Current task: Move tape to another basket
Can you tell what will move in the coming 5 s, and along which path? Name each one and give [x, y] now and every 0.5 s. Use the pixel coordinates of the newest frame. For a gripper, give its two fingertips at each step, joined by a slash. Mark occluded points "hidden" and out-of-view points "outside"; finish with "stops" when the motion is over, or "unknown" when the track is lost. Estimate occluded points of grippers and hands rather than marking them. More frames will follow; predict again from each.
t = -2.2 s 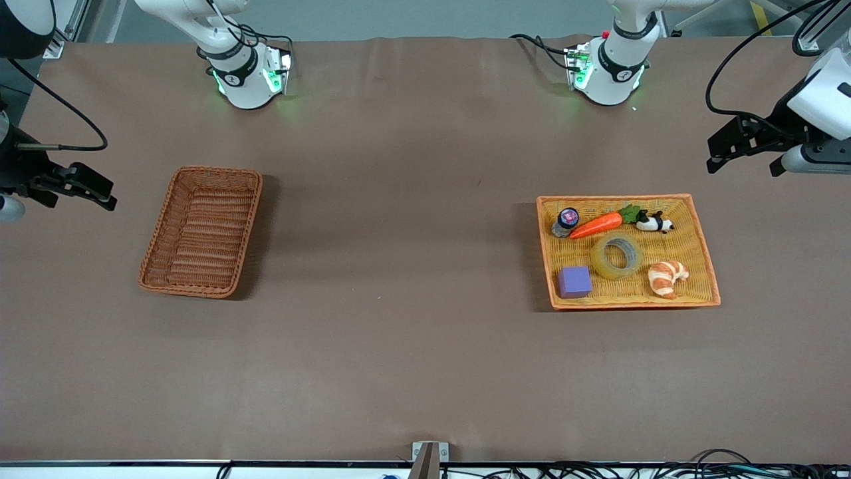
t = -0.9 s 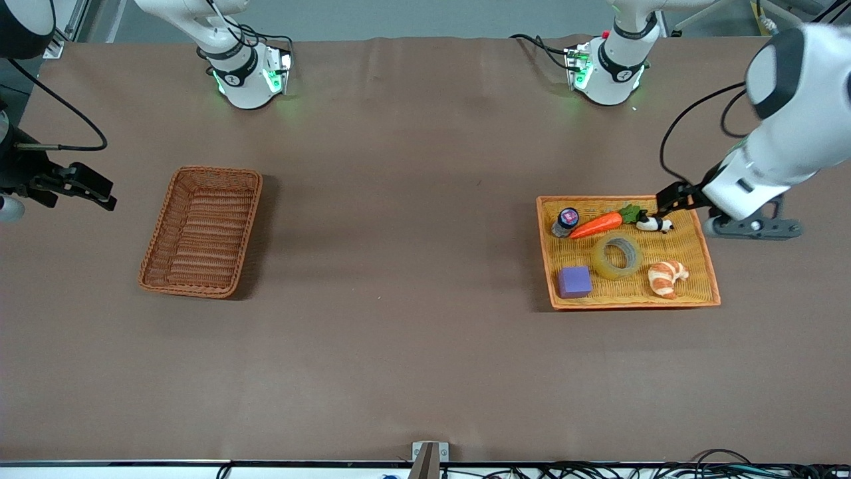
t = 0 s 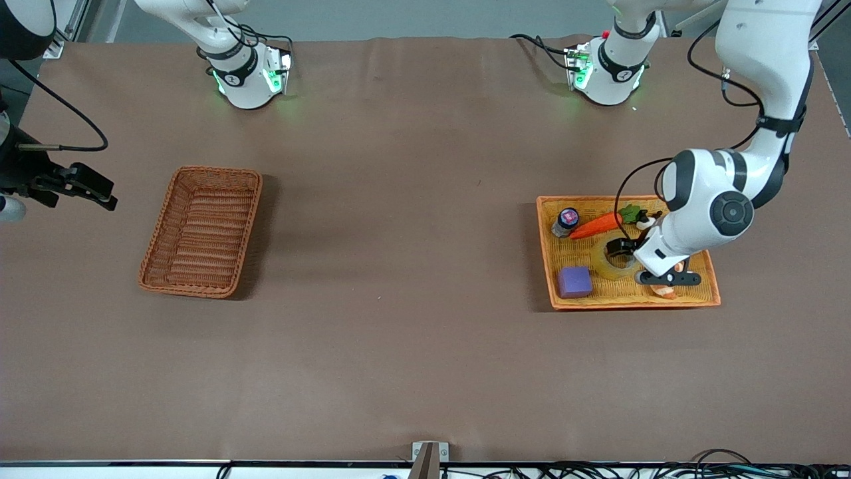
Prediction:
yellowish tape roll: [616, 255] [615, 255] [612, 255] [606, 245] [538, 225] [456, 212] hidden [390, 230] stops
robot's left gripper: [612, 253]/[648, 254] [610, 258]/[642, 258] [625, 258]/[633, 258] [640, 249]/[648, 249] [558, 231]/[568, 234] [440, 213]/[449, 215] [402, 224]/[410, 226] [389, 233]/[415, 238] [440, 237]/[482, 242] [542, 249]/[591, 255] [632, 225]/[688, 229]
robot's right gripper: [58, 203]/[112, 205] [59, 203]/[112, 205] [58, 203]/[112, 205] [58, 203]/[112, 205] [58, 203]/[111, 205] [57, 203]/[111, 205] [59, 203]/[113, 206] [69, 211]/[122, 213] [181, 241]/[230, 238] [275, 254]/[319, 251] [330, 252]/[369, 247]

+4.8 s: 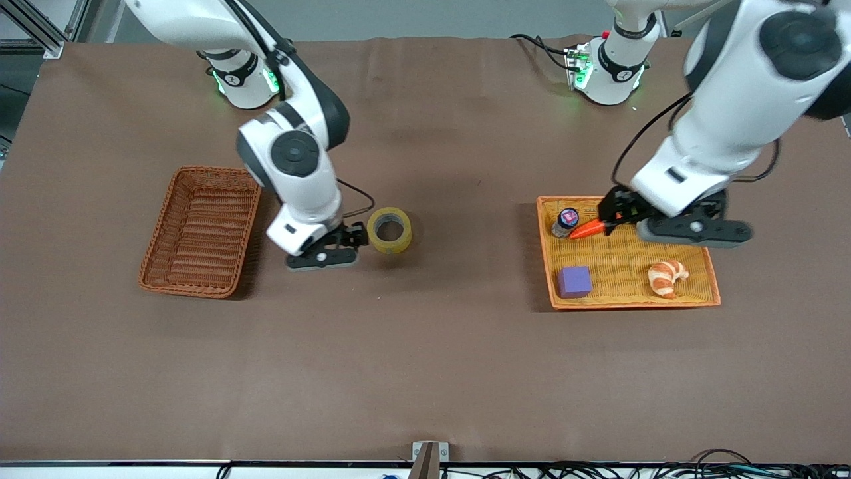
yellowish tape roll: [390, 230] [390, 230] [390, 230] [390, 230] [390, 230] [352, 232] [289, 236] [225, 239] [174, 231] [193, 225] [205, 227]
robot's left gripper: [607, 232]/[662, 236] [669, 215]/[722, 218] [701, 211]/[754, 213] [704, 206]/[758, 208] [698, 200]/[752, 202] [702, 200]/[756, 202] [703, 199]/[757, 201] [703, 199]/[757, 201] [703, 199]/[757, 199] [698, 195]/[751, 195] [692, 194]/[745, 195]
robot's right gripper: [313, 254]/[354, 250] [342, 246]/[378, 237] [357, 231]/[391, 221] [357, 235]/[389, 224] [359, 237]/[382, 229] [368, 235]/[377, 233] [321, 248]/[330, 249] [210, 251]/[221, 251] [142, 236]/[152, 235] [170, 227]/[179, 227] [182, 230]/[191, 230]

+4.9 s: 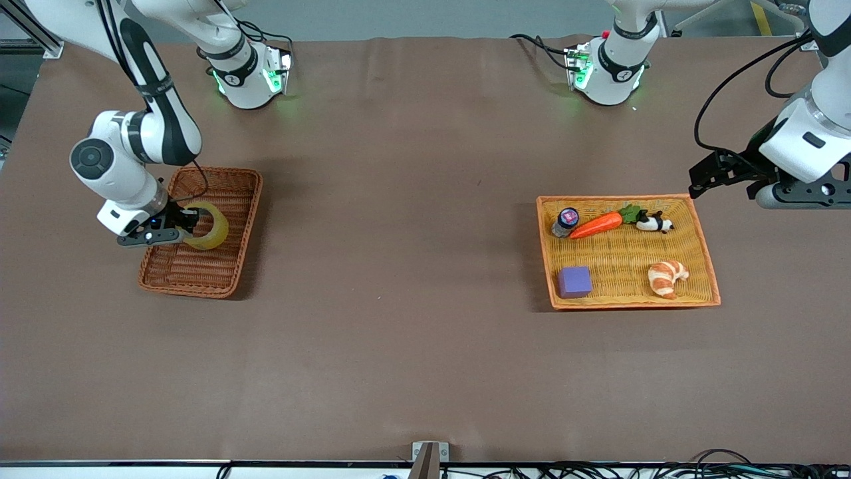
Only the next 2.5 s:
robot's right gripper: [180, 230]/[189, 229] [185, 231]/[200, 229] [157, 241]/[195, 238] [82, 238]/[128, 237] [32, 196]/[86, 201] [30, 191]/[85, 196]

